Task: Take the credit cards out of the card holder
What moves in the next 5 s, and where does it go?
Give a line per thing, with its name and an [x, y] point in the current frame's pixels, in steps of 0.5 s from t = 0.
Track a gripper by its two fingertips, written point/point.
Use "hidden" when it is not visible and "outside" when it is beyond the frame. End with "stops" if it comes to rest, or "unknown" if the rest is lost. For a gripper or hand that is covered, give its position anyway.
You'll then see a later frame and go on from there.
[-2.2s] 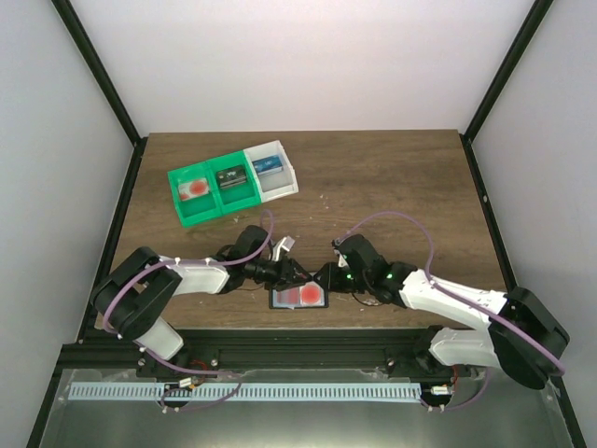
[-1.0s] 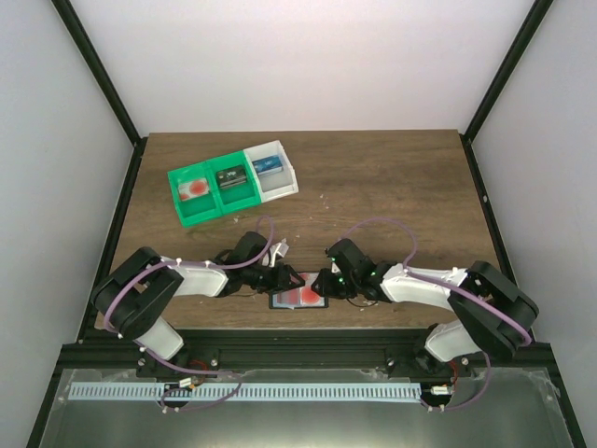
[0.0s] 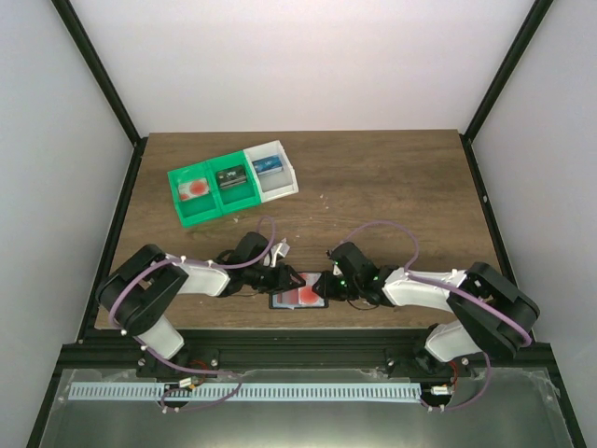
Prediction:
red and white credit card: [309, 289] [308, 289] [305, 288] [291, 284] [285, 273] [286, 259] [289, 254] [292, 267] [293, 285] [293, 287] [289, 267]
robot's left gripper: [299, 284]/[306, 282] [302, 285]/[302, 285] [301, 285]/[301, 285] [283, 279]/[283, 279] [278, 270]/[278, 270] [279, 252]/[279, 252] [279, 255]/[279, 255] [277, 259]/[281, 260] [282, 275]/[283, 278] [282, 284]/[282, 284] [282, 276]/[282, 276]
robot's right gripper: [313, 288]/[318, 289] [313, 289]/[317, 290] [313, 289]/[317, 290] [313, 289]/[317, 290] [307, 284]/[314, 285] [296, 269]/[301, 271] [303, 271]/[303, 271] [311, 281]/[311, 281] [313, 300]/[313, 300] [314, 304]/[314, 304] [314, 299]/[321, 290]

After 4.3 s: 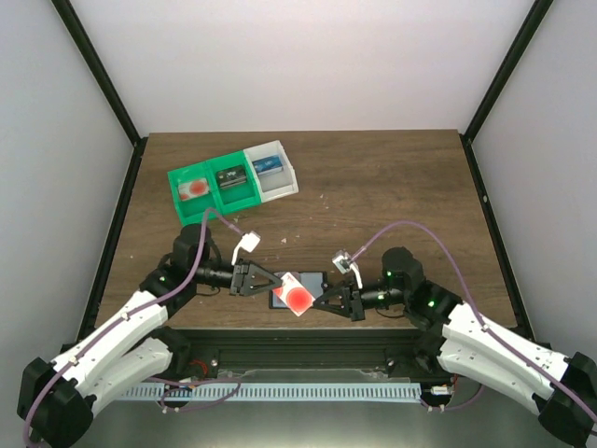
red and white credit card: [294, 294] [290, 273] [275, 247] [217, 202] [193, 190] stops
robot's left gripper: [282, 281]/[282, 283] [283, 283]/[283, 283] [270, 239]/[270, 239] [205, 199]/[205, 199] [183, 185]/[183, 185] [185, 176]/[185, 176] [187, 181]/[187, 181] [186, 176]/[186, 176] [187, 179]/[187, 179] [185, 176]/[185, 176] [182, 177]/[186, 173]
robot's right gripper: [314, 303]/[314, 303] [314, 302]/[315, 299] [315, 291]/[329, 279] [316, 290]/[332, 277] [318, 285]/[336, 272] [317, 281]/[336, 269] stops

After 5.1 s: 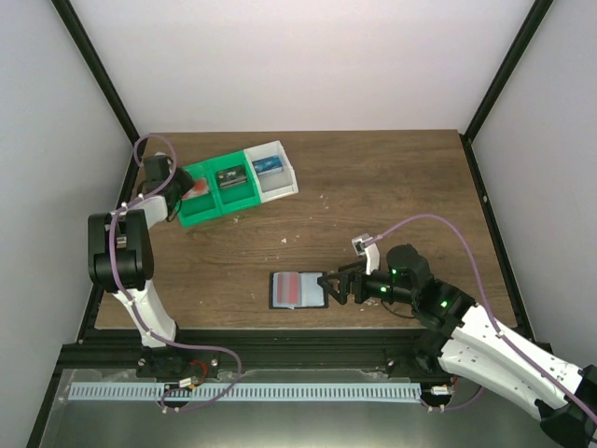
robot's left gripper: [180, 177]/[186, 172] [168, 180]/[188, 161] [192, 193]/[211, 178] [233, 236]/[246, 228] [255, 261]/[268, 255] [259, 274]/[268, 268] [260, 279]/[268, 273] [261, 278]/[269, 272] [267, 281]/[274, 273] [283, 288]/[291, 281] [291, 286]/[297, 281]
robot's right gripper: [318, 279]/[338, 268] [318, 278]/[339, 269] [323, 273]/[348, 271] [319, 274]/[345, 277] [310, 276]/[325, 280] [296, 275]/[305, 278] [292, 285]/[302, 287] [295, 290]/[298, 291] [299, 295]/[299, 295] stops

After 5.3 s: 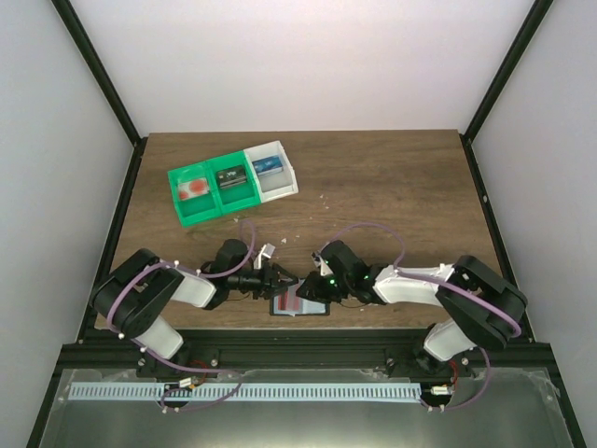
robot's left gripper: [294, 285]/[299, 279] [311, 286]/[316, 281] [313, 285]/[318, 280] [293, 272]/[298, 267] [282, 287]/[286, 284] [280, 290]/[282, 289] stops
robot's right gripper: [297, 293]/[301, 294] [311, 291]/[316, 292] [317, 287]/[323, 288] [303, 284]/[309, 285] [288, 288]/[294, 289] [291, 292]/[297, 293] [294, 293]/[300, 294] [294, 294]/[298, 295] [297, 296]/[297, 296] stops

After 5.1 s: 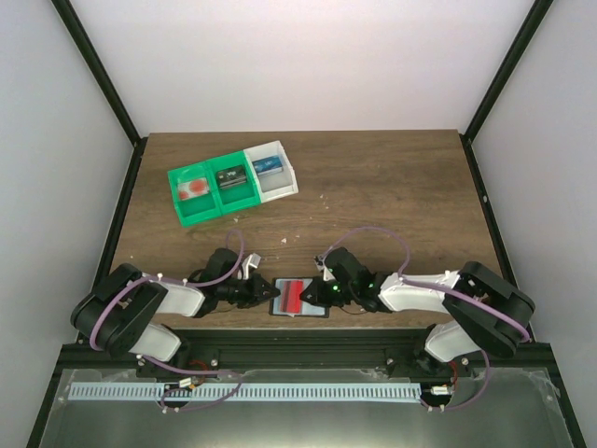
red and white credit card: [292, 297] [299, 293] [305, 290] [302, 281] [290, 270] [276, 275] [274, 274] [279, 271] [269, 242] [224, 223] [190, 207]
robot's left gripper: [279, 292]/[280, 291] [279, 292]/[280, 292] [275, 292]/[278, 290] [276, 271]/[287, 261] [273, 270]/[274, 257] [273, 275]/[273, 260] [271, 273]/[271, 272] [272, 275]/[272, 275] [263, 251]/[263, 251] [217, 218]/[217, 218] [187, 214]/[187, 214]
robot's right gripper: [301, 296]/[301, 296] [306, 297]/[306, 297] [312, 290]/[312, 290] [310, 279]/[310, 279] [298, 274]/[298, 274] [286, 282]/[286, 282] [285, 280]/[285, 280] [283, 287]/[296, 270] [290, 290]/[319, 267] [299, 296]/[326, 275] [307, 295]/[332, 272]

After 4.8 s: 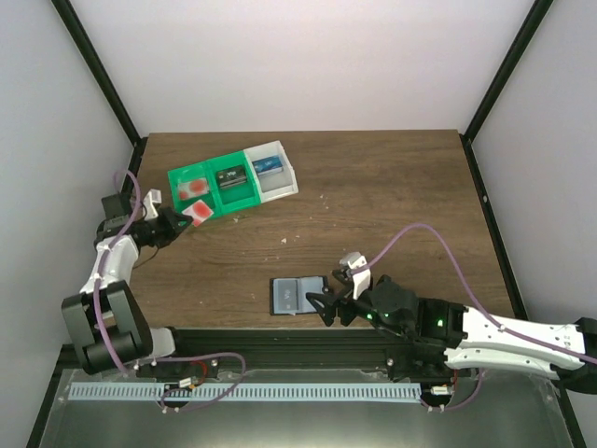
red and white credit card: [196, 213] [187, 201] [187, 195] [188, 189] [190, 185] stops
robot's left gripper: [191, 218]/[191, 218] [177, 198]/[177, 198] [177, 192]/[177, 192] [180, 187]/[180, 187] [186, 184]/[186, 184] [185, 182]/[186, 181] [184, 178]/[184, 178] [181, 175]/[183, 174] [177, 171]/[182, 168] [169, 170]/[186, 160] [181, 183]/[205, 172]
robot's right gripper: [306, 295]/[332, 272] [308, 294]/[334, 270] [302, 292]/[329, 267] [295, 292]/[322, 267] [296, 288]/[324, 263] [299, 283]/[328, 259] [299, 282]/[329, 258] [300, 280]/[330, 257] [301, 279]/[332, 256] [300, 278]/[332, 260] [289, 285]/[320, 271]

